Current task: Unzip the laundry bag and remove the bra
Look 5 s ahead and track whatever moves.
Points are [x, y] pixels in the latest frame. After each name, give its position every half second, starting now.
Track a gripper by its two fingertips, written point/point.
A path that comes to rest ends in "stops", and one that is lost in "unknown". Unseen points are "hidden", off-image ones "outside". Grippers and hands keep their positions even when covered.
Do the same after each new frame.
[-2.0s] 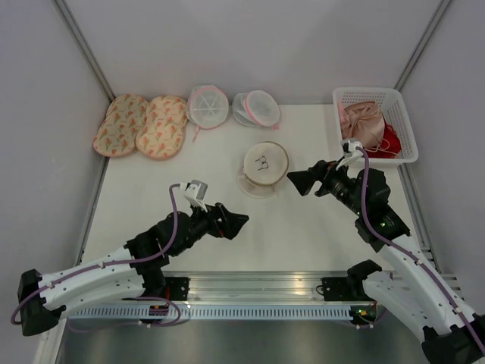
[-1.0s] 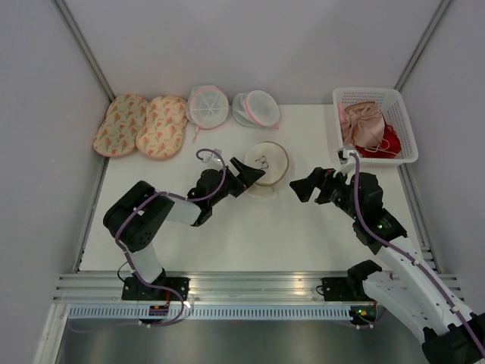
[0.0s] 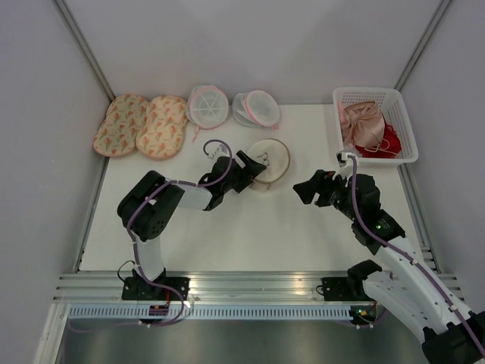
round beige mesh laundry bag: [266, 165] [272, 163] [267, 175] [259, 182] [257, 183] [256, 184] [259, 183] [259, 186] [253, 190] stops
robot's left gripper: [252, 179]/[265, 167] [261, 164]/[264, 161] [257, 174]/[257, 174] [251, 181]/[251, 181] [251, 181]/[251, 181] [252, 185]/[252, 185] [250, 184]/[250, 184] [224, 178]/[240, 171] [230, 200]/[241, 188] [246, 196]/[248, 193] [244, 191]/[244, 191]
robot's right gripper: [294, 186]/[311, 185] [301, 189]/[303, 189] [280, 198]/[292, 197] [259, 205]/[270, 202] [258, 204]/[265, 202] [272, 201]/[272, 201] [289, 200]/[289, 200] [285, 199]/[285, 199] [246, 211]/[246, 211] [246, 213]/[246, 213] [260, 215]/[260, 215]

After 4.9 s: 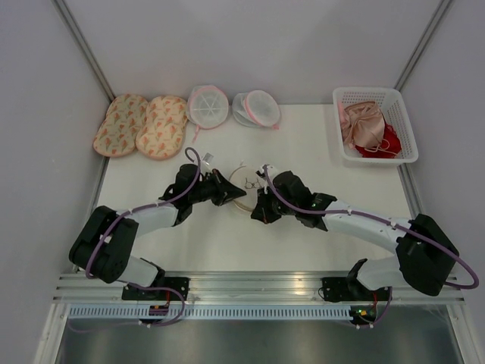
round beige mesh laundry bag: [251, 190] [259, 185] [254, 193] [248, 201] [250, 199] [254, 196] [262, 189] [264, 192] [260, 205] [262, 206] [262, 202]
robot's left gripper: [245, 192]/[245, 192] [253, 191]/[253, 191] [227, 190]/[244, 185] [231, 207]/[244, 195] [245, 199]/[245, 199] [248, 192]/[248, 192] [251, 190]/[258, 187] [220, 189]/[237, 181] [245, 205]/[256, 195] [254, 201]/[254, 201] [250, 202]/[257, 197]
robot's right gripper: [253, 215]/[253, 215] [286, 202]/[286, 202] [286, 199]/[286, 199] [240, 222]/[240, 222] [242, 223]/[242, 223] [261, 225]/[261, 225] [290, 205]/[290, 205] [284, 209]/[284, 209] [246, 219]/[246, 219] [250, 220]/[250, 220] [263, 216]/[263, 216]

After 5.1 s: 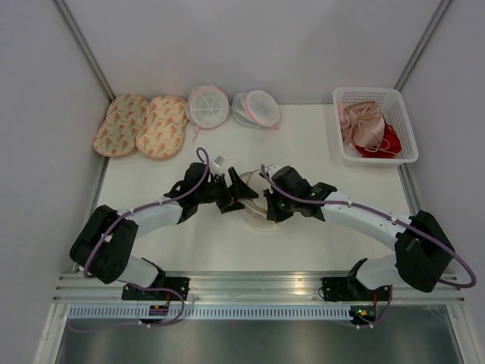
round beige mesh laundry bag: [261, 201] [270, 202] [272, 203] [273, 204] [272, 204] [267, 203] [267, 211] [263, 220] [258, 214] [259, 217] [261, 223]
pink satin bra: hidden [269, 199] [271, 200] [271, 201] [270, 202] [264, 202] [264, 212] [257, 217] [251, 210] [245, 209] [240, 210]
robot's left gripper: [245, 205]/[257, 195] [219, 191]/[236, 183] [230, 187]/[248, 180] [251, 178]/[268, 175] [258, 187]/[263, 188] [252, 188]/[252, 188] [252, 203]/[252, 203] [250, 200]/[250, 200] [239, 194]/[239, 194] [230, 192]/[230, 192] [231, 194]/[231, 194]
robot's right gripper: [269, 217]/[269, 217] [293, 209]/[294, 209] [296, 210]/[296, 210] [296, 211]/[296, 211] [296, 211]/[296, 211] [289, 208]/[315, 201] [271, 198]/[296, 190] [261, 195]/[277, 189] [288, 189]/[291, 188] [304, 202]/[321, 203] [272, 206]/[297, 203]

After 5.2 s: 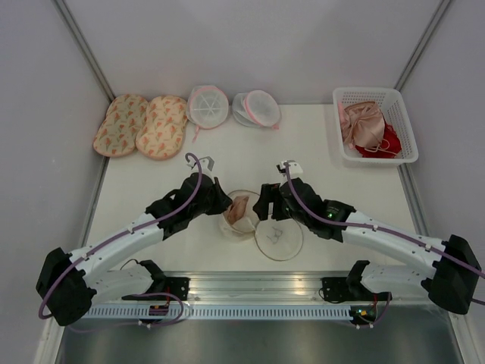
round beige mesh laundry bag: [261, 226] [260, 226] [257, 225] [254, 226] [253, 231] [252, 237] [251, 235] [251, 235] stops
pink satin bra: [238, 211] [236, 213] [234, 213] [232, 213] [235, 206] [245, 171] [306, 113] [352, 123] [363, 137] stops
robot's left gripper: [231, 200]/[231, 200] [226, 203]/[226, 203] [221, 202]/[221, 202] [220, 204]/[220, 204] [222, 205]/[222, 205] [224, 205]/[224, 205] [223, 207]/[223, 207] [221, 207]/[221, 207] [221, 207]/[221, 207] [214, 220]/[214, 220] [210, 219]/[210, 219]
robot's right gripper: [255, 207]/[275, 204] [230, 207]/[245, 204] [216, 216]/[226, 214] [224, 211]/[224, 211] [233, 211]/[233, 211] [224, 163]/[224, 163] [318, 91]/[318, 91] [375, 110]/[375, 110] [347, 109]/[363, 121] [294, 160]/[318, 163] [277, 232]/[295, 231]

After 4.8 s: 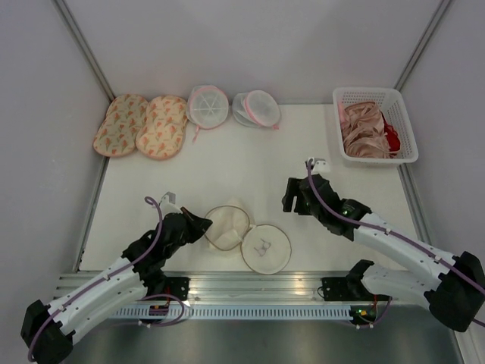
round beige mesh laundry bag: [248, 237] [248, 237] [248, 237] [245, 234] [236, 225] [246, 228] [251, 231] [250, 231] [243, 233] [259, 215] [265, 202]
robot's left gripper: [210, 221]/[210, 221] [210, 218]/[210, 218] [210, 218]/[210, 218] [211, 219]/[211, 219] [219, 216]/[219, 216] [209, 216]/[222, 206] [198, 217]/[211, 206] [196, 217]/[210, 206] [194, 218]/[208, 206] [193, 218]/[206, 206] [187, 219]/[199, 207]
robot's right gripper: [283, 200]/[304, 201] [279, 250]/[293, 249] [283, 254]/[293, 255] [289, 246]/[289, 246] [253, 207]/[253, 207] [222, 196]/[222, 196] [242, 191]/[257, 190] [283, 244]/[296, 244] [282, 242]/[282, 242] [301, 198]/[301, 198] [291, 167]/[291, 167]

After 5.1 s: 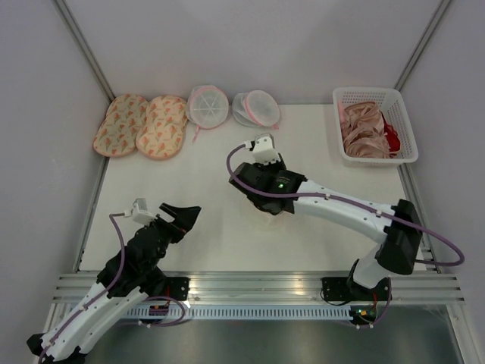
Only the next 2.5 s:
round beige mesh laundry bag: [265, 200] [248, 199] [252, 202] stops
robot's left gripper: [186, 219]/[198, 207] [179, 223]/[192, 210] [185, 215]/[197, 204] [221, 195]/[238, 186] [237, 191]/[258, 181] [234, 191]/[256, 185]
robot's right gripper: [284, 168]/[284, 168] [246, 185]/[246, 184] [239, 199]/[264, 187] [289, 191]/[318, 190] [302, 192]/[331, 194] [303, 191]/[332, 194]

